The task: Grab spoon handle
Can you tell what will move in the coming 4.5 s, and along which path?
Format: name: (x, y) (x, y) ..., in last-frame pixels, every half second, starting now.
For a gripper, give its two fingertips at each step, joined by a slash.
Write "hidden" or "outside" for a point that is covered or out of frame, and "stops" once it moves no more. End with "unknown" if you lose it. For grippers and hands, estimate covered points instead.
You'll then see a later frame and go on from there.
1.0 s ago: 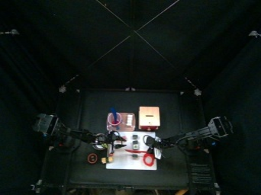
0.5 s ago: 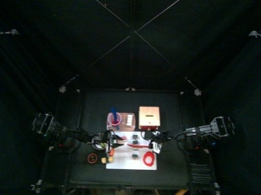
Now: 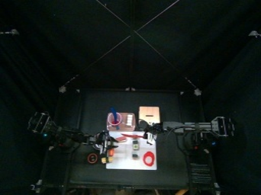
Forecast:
red plastic knife: (134, 136) (133, 125) (129, 120) (124, 117) (120, 117) (120, 119) (120, 120) (125, 127) (131, 133) (131, 133)
right gripper: (143, 138)/(143, 136) (139, 127)/(139, 125) (134, 121)/(134, 120) (130, 119)/(130, 117) (126, 118)/(126, 116) (125, 120)/(125, 119) (124, 121)/(124, 119) (124, 121)/(124, 117) (124, 122)/(125, 115) (128, 121)/(130, 114)

